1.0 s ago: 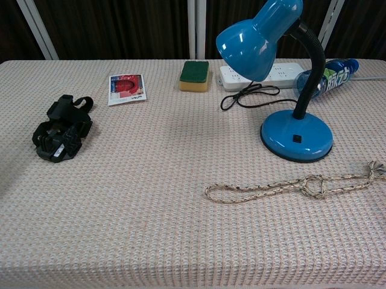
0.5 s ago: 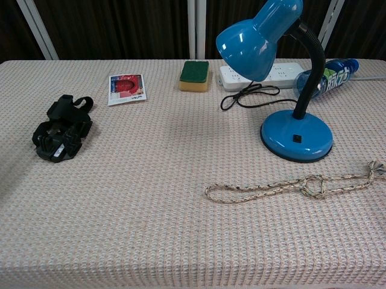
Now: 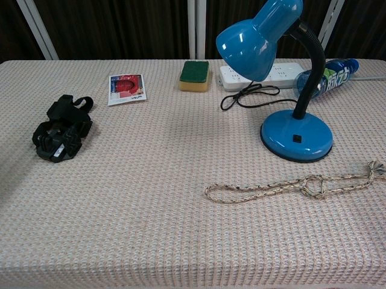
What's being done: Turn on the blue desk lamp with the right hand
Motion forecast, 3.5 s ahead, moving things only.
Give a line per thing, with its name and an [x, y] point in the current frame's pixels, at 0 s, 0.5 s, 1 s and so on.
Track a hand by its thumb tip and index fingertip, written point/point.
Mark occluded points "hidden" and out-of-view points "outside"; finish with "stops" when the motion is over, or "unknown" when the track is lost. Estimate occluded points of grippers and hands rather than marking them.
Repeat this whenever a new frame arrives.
right robot hand: outside [385, 117]/[383, 79] [373, 146]/[329, 116] [349, 151]/[309, 128] [340, 157]/[301, 136] [335, 161]/[296, 139] [334, 164]/[296, 140] outside

